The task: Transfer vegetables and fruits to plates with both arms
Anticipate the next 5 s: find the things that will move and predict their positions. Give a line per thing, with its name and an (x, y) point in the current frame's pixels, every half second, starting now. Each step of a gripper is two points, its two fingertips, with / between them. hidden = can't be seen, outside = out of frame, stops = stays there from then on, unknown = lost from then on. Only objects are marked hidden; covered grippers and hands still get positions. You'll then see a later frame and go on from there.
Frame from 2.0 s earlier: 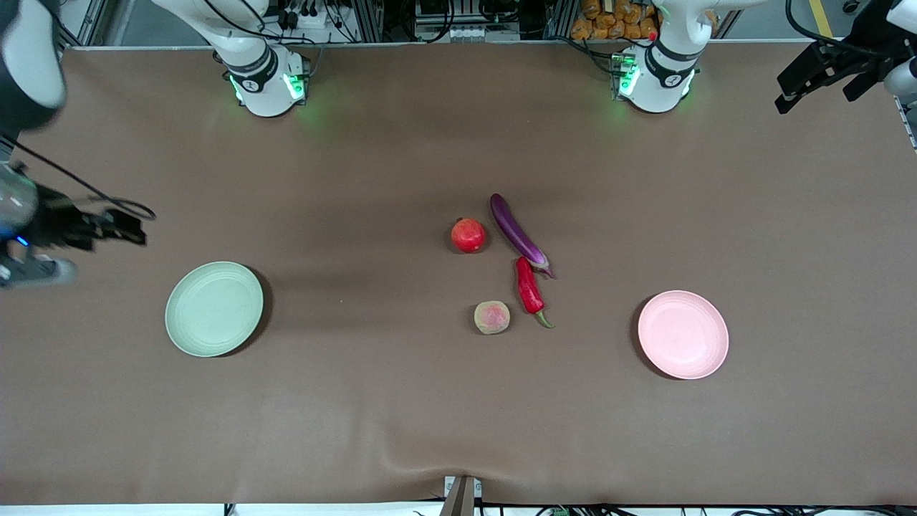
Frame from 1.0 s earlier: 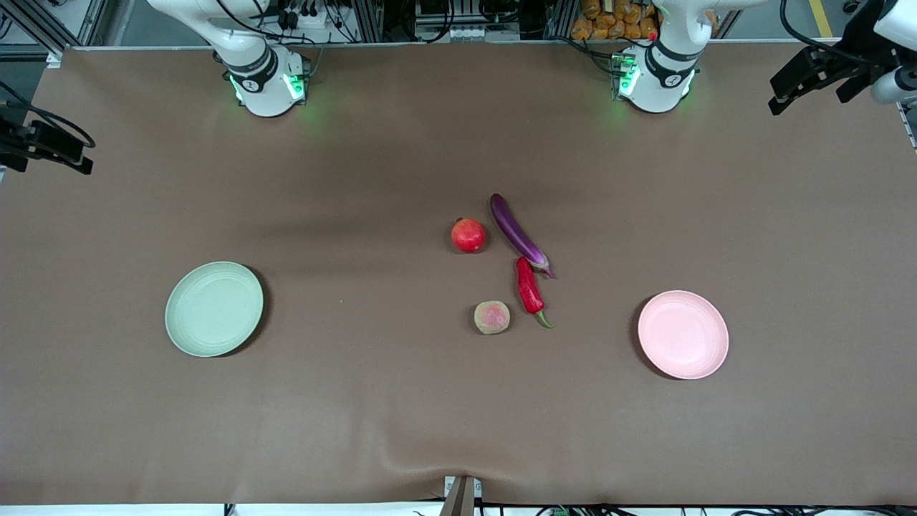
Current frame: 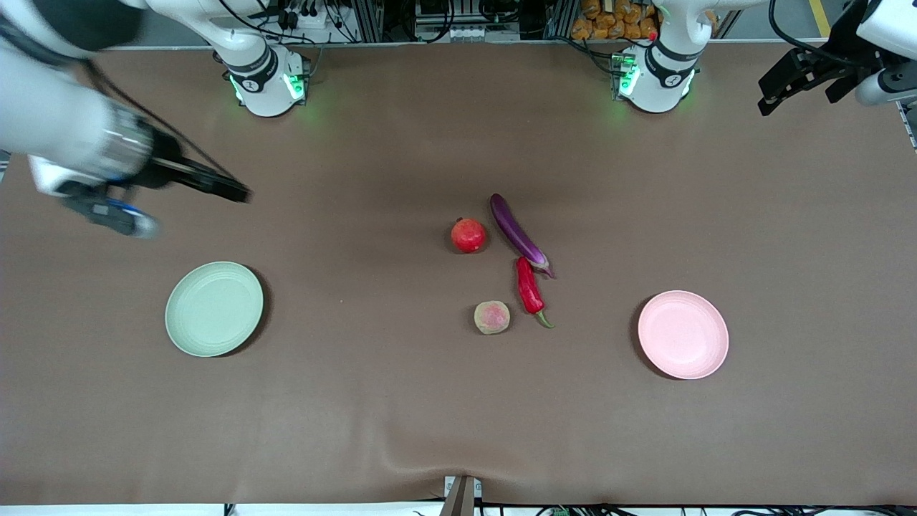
red pomegranate: (468, 235) (468, 235) (468, 235) (468, 235) (468, 235) (468, 235) (468, 235) (468, 235) (468, 235) (468, 234) (442, 255)
red chili pepper: (530, 290) (530, 290) (530, 290) (530, 290) (530, 290) (530, 290) (530, 290) (530, 290) (574, 313) (686, 337) (683, 342)
robot's left gripper: (763, 112)/(824, 100) (749, 169)/(807, 157) (730, 224)/(783, 212) (696, 271)/(745, 262) (624, 313)/(665, 300) (538, 312)/(573, 298) (518, 303)/(550, 289) (523, 303)/(539, 296) (563, 331)/(578, 324) (678, 353)/(694, 348) (686, 364)/(708, 357)
robot's right gripper: (203, 178)/(246, 196) (339, 206)/(378, 230) (425, 215)/(451, 247) (439, 231)/(458, 265) (423, 237)/(441, 272) (410, 234)/(429, 266) (430, 234)/(444, 268) (443, 226)/(455, 258) (453, 223)/(462, 255) (460, 221)/(469, 247) (450, 240)/(456, 266)

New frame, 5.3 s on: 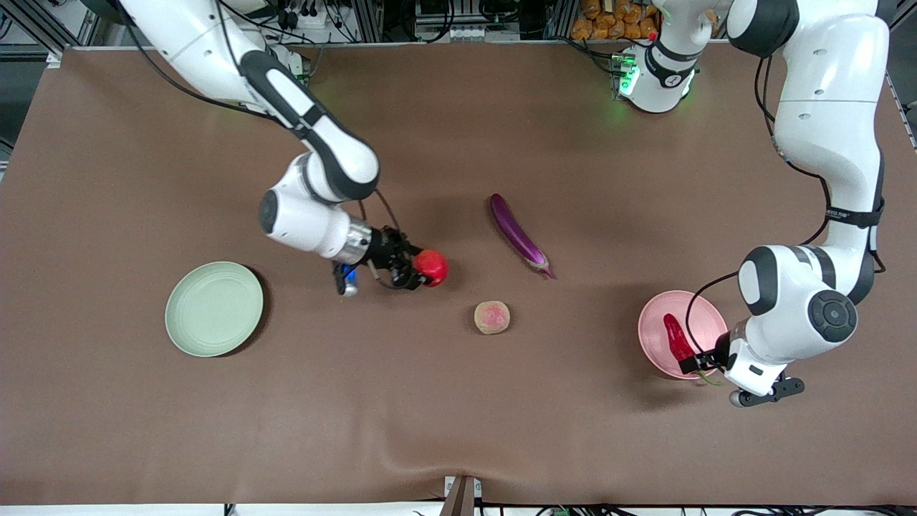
red pomegranate: (428, 267) (308, 295) (218, 315) (207, 329) (210, 338) stops
pale pink-green peach: (491, 317) (491, 317) (491, 317) (491, 317) (491, 317) (491, 317) (491, 317) (491, 317) (493, 316) (494, 315) (410, 313)
purple eggplant: (519, 235) (519, 235) (519, 235) (519, 235) (519, 235) (519, 235) (519, 235) (519, 235) (540, 244) (562, 254) (607, 278)
robot's left gripper: (685, 370)/(720, 360) (622, 339)/(659, 320) (530, 298)/(563, 273) (470, 264)/(500, 238) (485, 253)/(507, 224) (494, 249)/(516, 221) (505, 245)/(526, 218) (503, 246)/(521, 223) (510, 246)/(519, 235) (551, 262)/(561, 251) (605, 287)/(617, 277)
robot's right gripper: (419, 255)/(429, 280) (294, 286)/(315, 303) (191, 319)/(221, 318) (180, 324)/(217, 318) (269, 318)/(302, 331) (358, 310)/(382, 339) (424, 316)/(436, 352) (458, 308)/(467, 343) (472, 302)/(480, 336) (484, 308)/(490, 333) (466, 322)/(472, 350)

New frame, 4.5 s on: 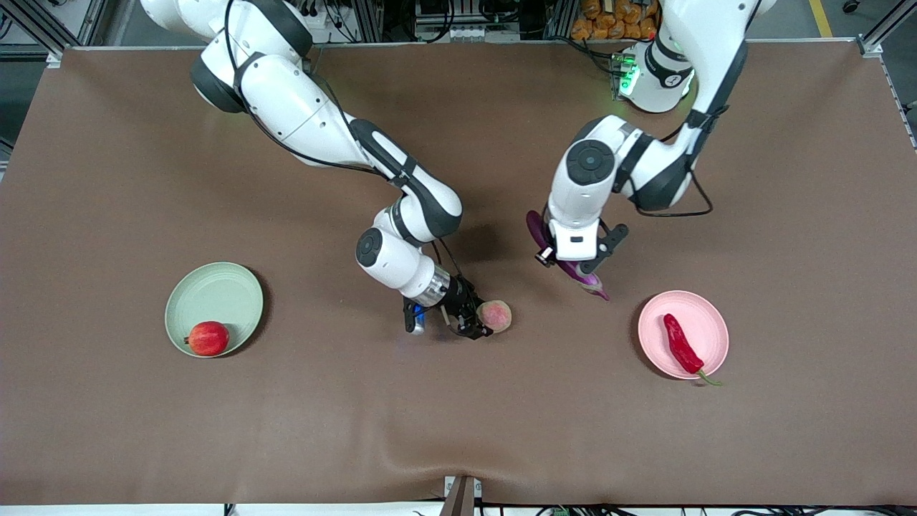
pale pink-green peach: (494, 315) (409, 313) (324, 310) (251, 307) (211, 303) (188, 304) (188, 310) stops
purple eggplant: (562, 254) (607, 278) (652, 303) (675, 323) (632, 333) (600, 337) (581, 335) (562, 333) (598, 338) (635, 344) (672, 349)
robot's left gripper: (551, 262)/(561, 251) (605, 287)/(617, 277) (650, 305)/(663, 296) (670, 329)/(684, 321) (631, 336)/(644, 329) (577, 341)/(589, 334) (566, 340)/(577, 332) (549, 335)/(560, 327) (577, 345)/(589, 337) (641, 358)/(654, 351) (665, 351)/(679, 345)
robot's right gripper: (484, 308)/(490, 333) (466, 322)/(472, 350) (348, 318)/(366, 341) (217, 308)/(242, 318) (173, 301)/(197, 300) (170, 305)/(201, 302) (150, 283)/(187, 281) (75, 235)/(128, 233) (36, 189)/(94, 189) (44, 174)/(103, 178) (47, 174)/(105, 177)

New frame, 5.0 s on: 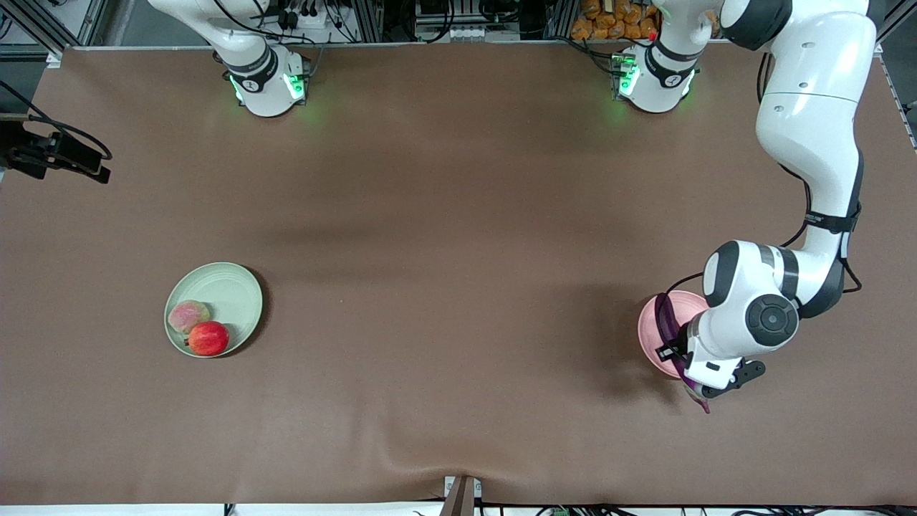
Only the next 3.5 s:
robot's left gripper: (665, 351)/(678, 344) (657, 356)/(692, 340) (688, 343)/(730, 325) (732, 297)/(785, 280) (764, 236)/(826, 223) (781, 197)/(845, 190) (779, 153)/(841, 146) (781, 139)/(843, 132)

